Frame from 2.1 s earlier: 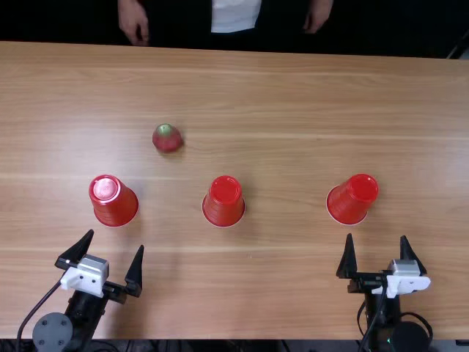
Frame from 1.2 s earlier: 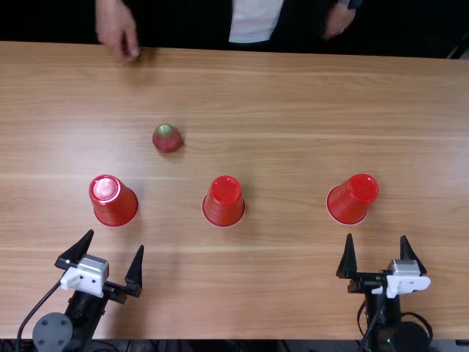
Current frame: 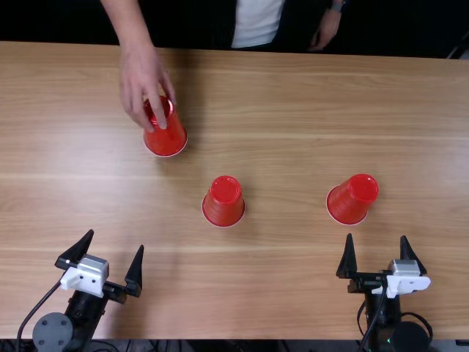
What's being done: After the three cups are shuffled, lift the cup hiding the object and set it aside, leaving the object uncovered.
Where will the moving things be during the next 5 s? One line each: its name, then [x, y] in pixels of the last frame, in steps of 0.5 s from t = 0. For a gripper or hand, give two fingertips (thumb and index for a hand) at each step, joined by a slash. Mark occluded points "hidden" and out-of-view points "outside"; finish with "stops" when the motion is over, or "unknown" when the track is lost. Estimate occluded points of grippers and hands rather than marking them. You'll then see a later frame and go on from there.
red plastic cup: [164, 127] [151, 146] [116, 191] [116, 195] [137, 218] [212, 234] [308, 229] [341, 194] stops
red plastic cup: [224, 202] [224, 202] [224, 202] [224, 202] [224, 202] [224, 202] [224, 202] [224, 202] [219, 199] [183, 178] [154, 166]
red plastic cup: [352, 199] [352, 199] [352, 199] [350, 199] [321, 186] [237, 177] [140, 178] [123, 193] [130, 195] [170, 215] [202, 227]
hand on the left: [174, 106]/[163, 128] [161, 126]/[149, 149] [124, 172]/[109, 196] [124, 160]/[101, 185] [142, 180]/[135, 203] [203, 198]/[214, 221] [284, 199]/[309, 220] [289, 155]/[307, 170] [206, 117]/[208, 136] [199, 155]/[206, 180] [188, 167]/[197, 193]
hand on the right: [312, 45]/[310, 51] [319, 40]/[318, 45] [313, 40]/[313, 48] [306, 55]/[309, 76] [309, 109]/[313, 138] [238, 134]/[234, 157] [143, 141]/[129, 155] [156, 143]/[145, 159] [231, 122]/[233, 131] [197, 119]/[190, 138] [173, 117]/[159, 143]

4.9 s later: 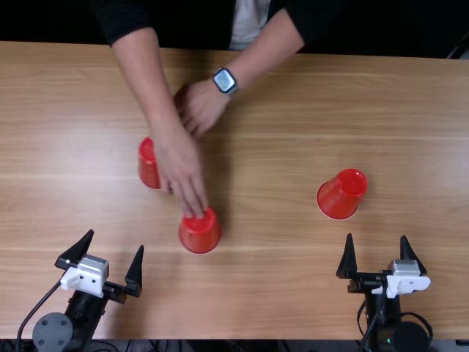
red plastic cup: [158, 164] [143, 173] [128, 183] [118, 190] stops
red plastic cup: [199, 230] [209, 218] [219, 206] [225, 198] stops
hand on the left: [193, 183]/[205, 212] [172, 122]/[175, 143] [150, 61]/[145, 73] [155, 20]/[146, 25] [188, 14]/[181, 15] [185, 14]/[178, 14] [183, 13]/[176, 14] [183, 15]/[177, 17] [185, 19]/[178, 22] stops
hand on the right: [173, 117]/[159, 143] outside outside outside [352, 35]/[351, 40] [339, 34]/[337, 39] [337, 32]/[335, 37] [341, 31]/[339, 36] [340, 34]/[338, 40] stops
robot's left gripper: [92, 230]/[141, 245] [92, 230]/[141, 245] [92, 230]/[141, 245] [92, 230]/[141, 245] [91, 230]/[139, 244] [67, 226]/[122, 236] [43, 220]/[103, 221] [36, 210]/[99, 210] [45, 210]/[104, 210] stops
robot's right gripper: [352, 233]/[404, 235] [352, 233]/[404, 235] [352, 233]/[404, 235] [352, 233]/[404, 235] [352, 233]/[404, 235] [375, 232]/[435, 236] [383, 213]/[445, 215] [379, 203]/[440, 204] [366, 190]/[421, 191] [349, 172]/[398, 172] [333, 176]/[377, 177]

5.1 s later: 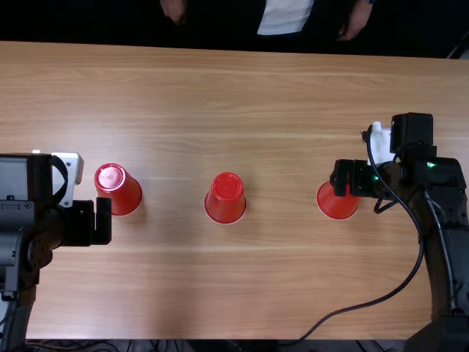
red plastic cup: [341, 194] [342, 195] [342, 195] [344, 193] [354, 185] [377, 179] [399, 202] [385, 227] [385, 227] [385, 227] hidden
robot's left gripper: [45, 208]/[105, 208] [45, 208]/[105, 208] [45, 208]/[105, 208] [45, 207]/[105, 207] [46, 207]/[105, 208] [46, 207]/[105, 208] [46, 207]/[106, 208] [46, 209]/[105, 209] [47, 212]/[106, 212] [45, 225]/[105, 225] [46, 261]/[104, 261]
robot's right gripper: [333, 176]/[376, 177] [329, 182]/[372, 183] [328, 181]/[368, 182] [334, 184]/[358, 185] [340, 172]/[366, 172] [377, 167]/[405, 170] [390, 199]/[416, 205] [379, 212]/[404, 219] [378, 207]/[416, 216] [363, 182]/[411, 183] [330, 219]/[379, 211]

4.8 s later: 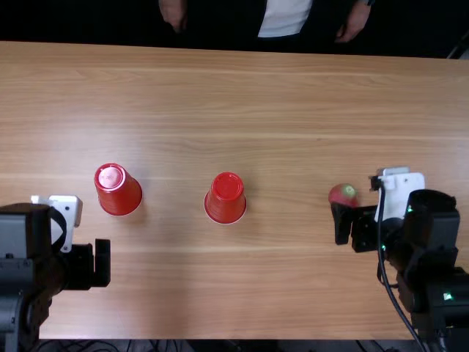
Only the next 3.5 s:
hand on the left: [185, 29]/[178, 32] [175, 24]/[168, 28] [182, 30]/[176, 34] [193, 30]/[187, 35] [193, 28]/[187, 33] [191, 27]/[185, 32] [193, 27]/[186, 31] [196, 26]/[189, 31]
hand on the right: [337, 36]/[336, 42] [327, 30]/[325, 35] [333, 34]/[331, 39] [344, 39]/[343, 44] stops
robot's left gripper: [45, 245]/[104, 245] [48, 277]/[106, 277] [45, 287]/[102, 284] [54, 265]/[108, 264] [60, 238]/[113, 241] [64, 231]/[116, 235] stops
robot's right gripper: [334, 201]/[384, 194] [333, 241]/[384, 232] [349, 262]/[403, 257] [358, 262]/[413, 263] [373, 236]/[433, 237] [356, 232]/[409, 234] stops

